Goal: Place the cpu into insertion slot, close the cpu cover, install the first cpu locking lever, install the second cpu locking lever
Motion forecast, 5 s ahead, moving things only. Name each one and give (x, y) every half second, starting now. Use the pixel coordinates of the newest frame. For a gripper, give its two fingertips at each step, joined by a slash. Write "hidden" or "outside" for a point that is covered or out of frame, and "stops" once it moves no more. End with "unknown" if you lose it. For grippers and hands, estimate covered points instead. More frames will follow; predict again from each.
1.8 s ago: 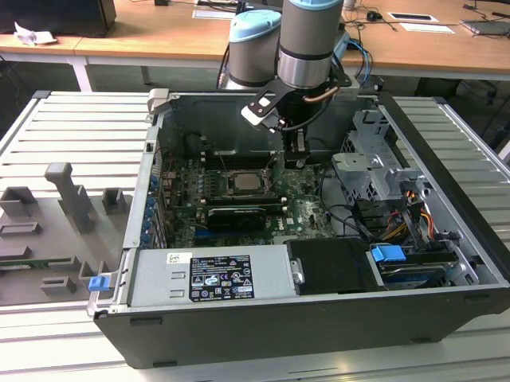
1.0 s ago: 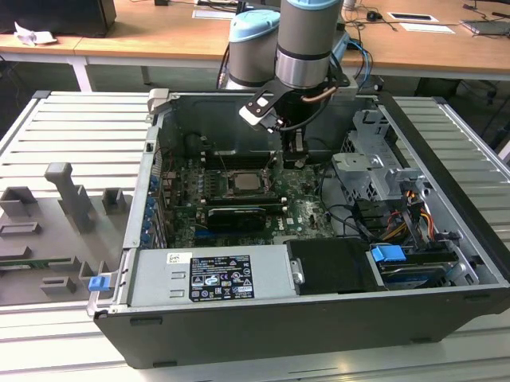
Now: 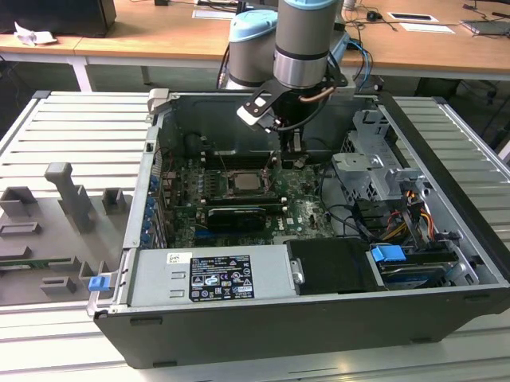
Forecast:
metal CPU socket cover: (272, 169) (271, 169) (271, 169) (270, 168) (270, 168) (270, 168) (269, 168) (268, 168) (267, 168) (265, 169) (253, 174)
gripper: (286, 170)/(286, 170) (285, 170)/(285, 170) (284, 170)/(284, 170) (282, 170)/(282, 170) (281, 170)/(281, 170) (280, 170)/(280, 170) (280, 170)/(280, 170) (279, 170)/(278, 170) stops

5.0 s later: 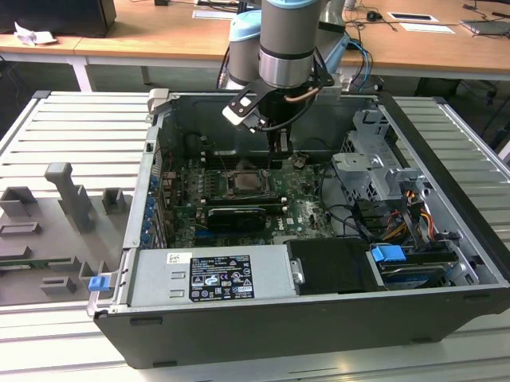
gripper: (275, 170)/(275, 170) (273, 170)/(273, 170) (268, 172)/(268, 172) (263, 173)/(263, 173) (257, 173)/(256, 173) (252, 173)/(252, 173) (248, 174)/(248, 173) stops

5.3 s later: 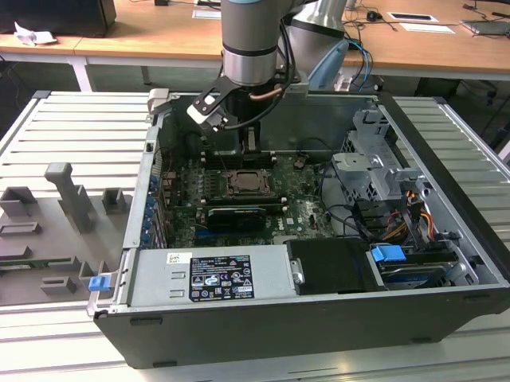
gripper: (248, 170)/(248, 170) (248, 169)/(248, 169) (248, 169)/(248, 169) (248, 168)/(248, 168) (248, 168)/(248, 167) (248, 166)/(248, 166) (248, 165)/(248, 165) (248, 160)/(248, 160) stops

